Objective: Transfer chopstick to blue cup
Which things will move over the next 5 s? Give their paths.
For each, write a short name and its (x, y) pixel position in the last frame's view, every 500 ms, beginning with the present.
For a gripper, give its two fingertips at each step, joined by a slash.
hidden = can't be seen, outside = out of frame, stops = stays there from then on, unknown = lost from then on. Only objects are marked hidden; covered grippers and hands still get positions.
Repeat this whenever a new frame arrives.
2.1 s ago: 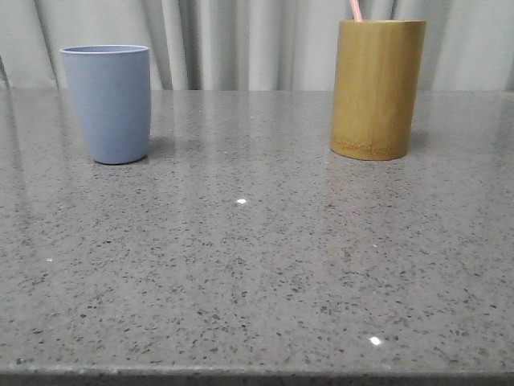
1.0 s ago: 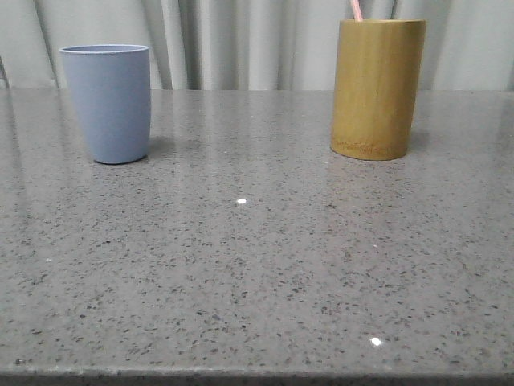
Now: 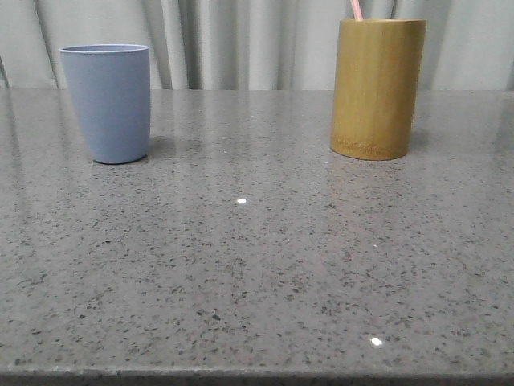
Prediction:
blue cup: (110, 104) (110, 104) (110, 104) (110, 104) (107, 103) (114, 88) (152, 68) (185, 82) (219, 96) stops
black gripper: outside outside outside outside (52, 74)/(93, 67) (69, 72)/(85, 67) (106, 53)/(125, 47) (141, 61)/(171, 54) (175, 69)/(217, 61) outside outside

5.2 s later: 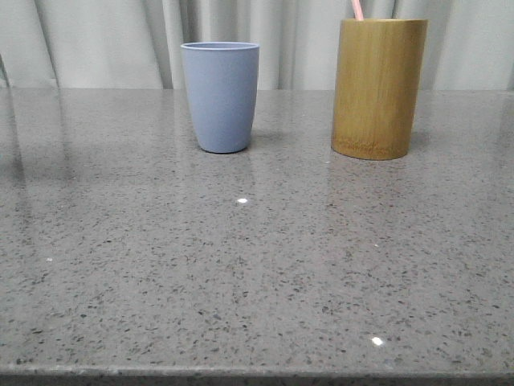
pink chopstick: (366, 50) (366, 50) (366, 50) (367, 50) (367, 50) (368, 46) (371, 32) hidden (226, 6) (216, 34) (209, 46)

